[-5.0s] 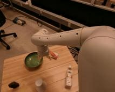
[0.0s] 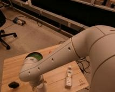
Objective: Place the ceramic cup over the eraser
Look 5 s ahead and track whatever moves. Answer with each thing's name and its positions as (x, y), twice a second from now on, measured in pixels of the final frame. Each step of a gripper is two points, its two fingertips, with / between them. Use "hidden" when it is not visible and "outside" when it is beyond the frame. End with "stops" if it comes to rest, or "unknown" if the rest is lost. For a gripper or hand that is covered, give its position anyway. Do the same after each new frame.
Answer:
white ceramic cup: (42, 88) (42, 88) (42, 88) (42, 88) (42, 88) (42, 88) (43, 88) (43, 88) (44, 88) stops
robot's right gripper: (34, 90)/(46, 82) (33, 90)/(44, 81) (34, 90)/(44, 81) (34, 89)/(45, 81) (35, 88)/(45, 80) (36, 88)/(46, 80) (36, 88)/(46, 80) (37, 88)/(47, 80) (37, 88)/(47, 80) (37, 88)/(47, 79) (38, 89)/(48, 79)

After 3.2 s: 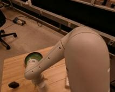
white ceramic cup: (43, 88) (43, 88) (44, 87) (44, 87) (43, 87) (43, 87) (42, 86) (41, 86) (41, 85) (40, 85) (39, 84)
robot's right gripper: (36, 88)/(46, 80) (37, 88)/(47, 80) (37, 88)/(47, 79) (37, 88)/(47, 78) (39, 90)/(49, 80) (42, 89)/(48, 83) (43, 86)/(43, 85) (39, 85)/(42, 82) (35, 88)/(44, 78) (35, 88)/(44, 78) (37, 84)/(40, 81)

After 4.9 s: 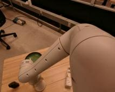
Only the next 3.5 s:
white ceramic cup: (40, 84) (38, 83) (37, 81) (33, 79) (27, 77) (21, 77) (15, 80) (13, 83)
robot's right gripper: (37, 85)/(41, 80) (37, 82)/(38, 81) (35, 81)/(36, 80) (30, 77)/(31, 76) (25, 77)/(26, 76) (17, 77)/(18, 76) (9, 78)/(10, 77) (7, 82)/(8, 81)

